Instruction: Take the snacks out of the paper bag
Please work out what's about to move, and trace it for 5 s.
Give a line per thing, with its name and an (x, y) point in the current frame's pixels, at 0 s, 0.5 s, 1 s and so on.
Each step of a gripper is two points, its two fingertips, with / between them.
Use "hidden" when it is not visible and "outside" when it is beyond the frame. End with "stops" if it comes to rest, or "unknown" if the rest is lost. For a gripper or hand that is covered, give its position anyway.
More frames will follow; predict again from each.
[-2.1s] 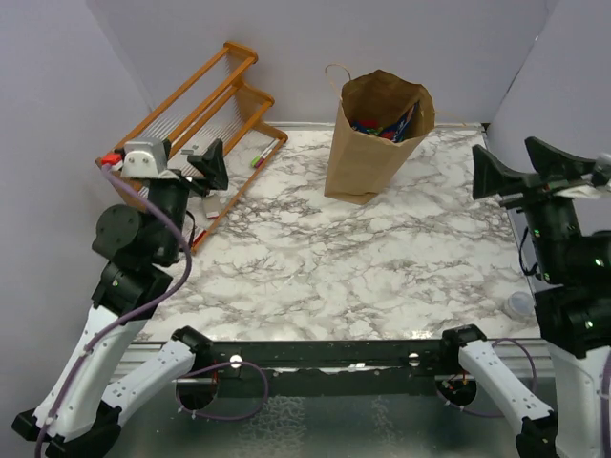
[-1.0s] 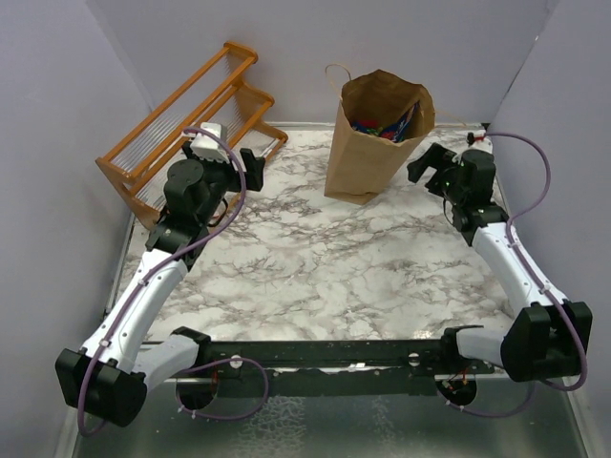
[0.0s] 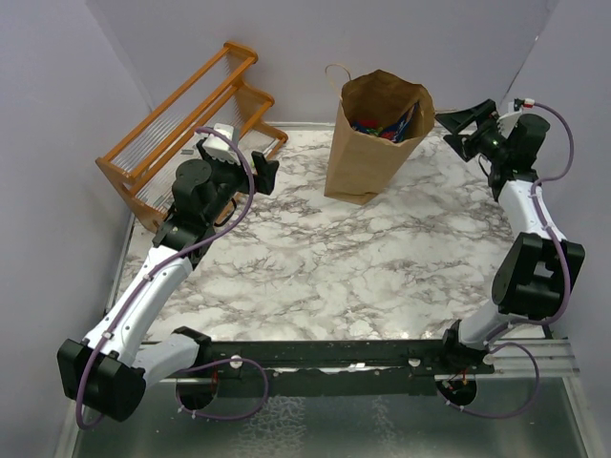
brown paper bag: (376, 134) (376, 134) (376, 134) (376, 134) (374, 133) (357, 133) (341, 140) (331, 158) (332, 176) stops
small blue Burts crisp packet: (399, 127) (399, 127) (399, 127) (399, 127) (397, 127) (376, 126) (331, 143) (323, 167) (341, 198) (348, 198) (348, 198)
green and yellow snack packet: (374, 131) (374, 131) (374, 131) (374, 131) (373, 131) (363, 134) hidden hidden (344, 177) stops
robot's left gripper: (243, 153)/(278, 162) (245, 153)/(280, 163) (247, 154)/(281, 163) (247, 154)/(281, 163) (248, 155)/(282, 164) (249, 156)/(283, 165) (238, 154)/(274, 162) (218, 150)/(255, 155) (235, 141)/(267, 138) (279, 118)/(304, 113) (308, 108)/(321, 103)
robot's right gripper: (437, 117)/(444, 137) (436, 131)/(445, 149) (440, 117)/(441, 132) (441, 113)/(440, 122) (437, 109)/(437, 110) (386, 105)/(386, 106) (314, 129)/(314, 129) (308, 177)/(308, 178) (347, 208)/(347, 208) (370, 202)/(371, 202) (369, 202)/(370, 201)

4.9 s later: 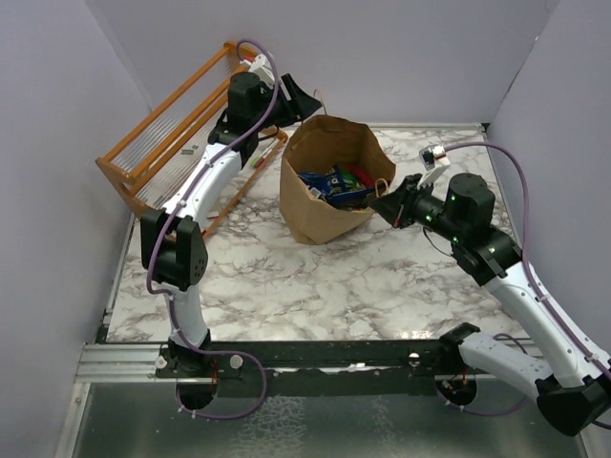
brown paper bag: (333, 178) (333, 178) (326, 180) (298, 176) (308, 195) (312, 207) (314, 213) (310, 218) stops
small blue Burts crisp packet: (348, 198) (348, 198) (346, 200) (323, 186) (331, 201) (332, 212) (331, 220) (326, 222) (326, 223) (326, 224) (340, 223)
large blue and white chip bag: (325, 184) (325, 184) (323, 182) (296, 170) (301, 181) (303, 192) (305, 198) stops
green and yellow snack packet: (346, 178) (346, 178) (340, 177) (305, 163) hidden hidden hidden hidden hidden hidden hidden
robot's left gripper: (305, 108)/(319, 103) (322, 96)/(324, 95) (294, 84)/(294, 84) (273, 88)/(273, 88) (310, 130)/(311, 130) (317, 152)/(317, 152) (321, 159)/(321, 160) stops
robot's right gripper: (369, 202)/(370, 201) (369, 202)/(370, 202) (364, 205)/(365, 205) (345, 214)/(347, 213) (361, 241)/(366, 239) (384, 234)/(416, 235) (352, 225)/(365, 201) (337, 261)/(331, 240) (335, 250)/(331, 237) (330, 232)/(330, 231) (337, 223)/(337, 221)

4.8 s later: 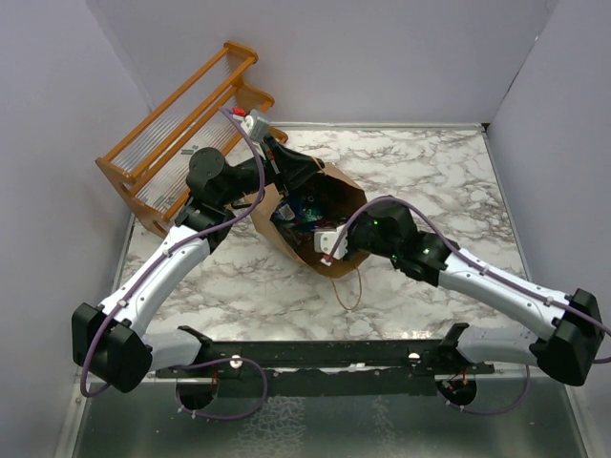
small blue Burts crisp packet: (329, 227) (358, 216) (385, 162) (431, 156) (466, 177) (456, 185) (451, 190) (455, 194) stops
robot's right gripper: (331, 224)/(331, 223) (362, 215)/(363, 213) (414, 139)/(417, 138) (463, 135)/(465, 135) (506, 171)/(508, 171) (432, 198)/(433, 198) (442, 198)/(443, 198) (415, 188)/(439, 191) (368, 208)/(398, 206) (366, 212)/(388, 197) (303, 231)/(320, 211)

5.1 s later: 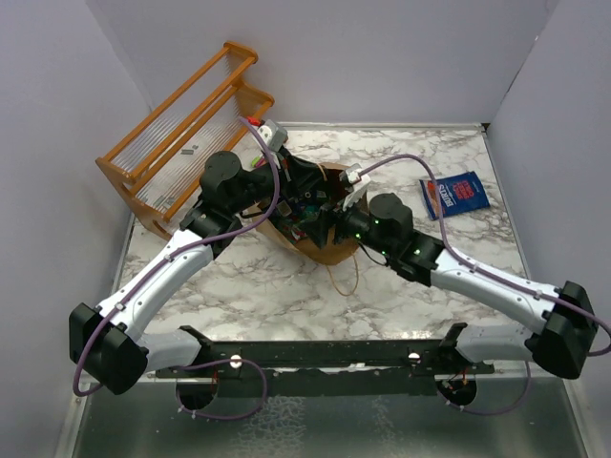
brown paper bag: (313, 212) (312, 212) (312, 213) (313, 214) (313, 219) (313, 227) stops
large blue and white chip bag: (305, 198) (305, 199) (305, 200) (305, 200) (307, 204) (316, 214) (326, 220) (351, 212) (415, 158) (446, 157) (418, 186)
robot's left gripper: (327, 168)/(327, 169) (328, 169)/(329, 169) (330, 169)/(330, 169) (330, 169)/(330, 170) (330, 169)/(330, 170) (328, 168)/(328, 168) (321, 165)/(321, 165) (310, 161)/(310, 161) stops
robot's right gripper: (301, 223)/(321, 210) (308, 205)/(324, 202) (302, 197)/(320, 195) (305, 189)/(308, 189) (305, 186)/(306, 186) (313, 195)/(315, 195) (330, 204)/(332, 203) (367, 199)/(369, 198) (446, 145)/(449, 144) (442, 142)/(444, 142) (410, 168)/(412, 168)

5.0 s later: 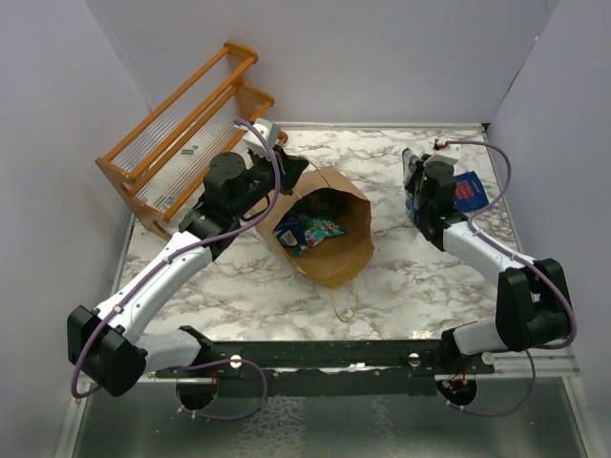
large blue and white chip bag: (417, 186) (430, 191) (437, 197) stops
robot's right gripper: (414, 167)/(415, 167) (437, 169)/(438, 170) (466, 186)/(469, 188) (461, 177)/(485, 194) (429, 185)/(452, 197) (384, 196)/(404, 189) (337, 244)/(349, 211) (313, 241)/(322, 219) (312, 214)/(323, 201) (311, 198)/(323, 188) (316, 196)/(320, 193)

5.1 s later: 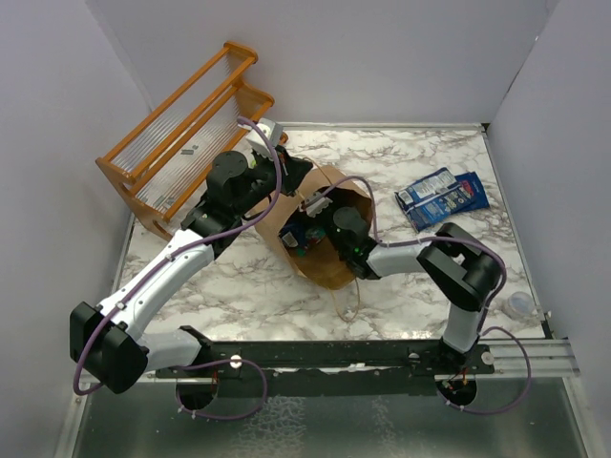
green and yellow snack packet: hidden (307, 208) (316, 214) (338, 220) (376, 187) (418, 159) (425, 172) (425, 189) (437, 193) stops
robot's left gripper: (312, 163)/(312, 163) (312, 163)/(313, 164) (312, 164)/(313, 164) (313, 164)/(313, 164) (314, 165)/(315, 166) (315, 166)/(316, 166) (318, 168)/(318, 168) stops
robot's right gripper: (315, 196)/(318, 193) (317, 200)/(319, 198) (324, 211)/(326, 209) (353, 221)/(355, 218) (400, 186)/(403, 184) (423, 156)/(426, 156) (431, 178)/(433, 179) (445, 192)/(449, 199) (454, 174)/(469, 190) (435, 171)/(448, 182) (360, 210)/(372, 190)

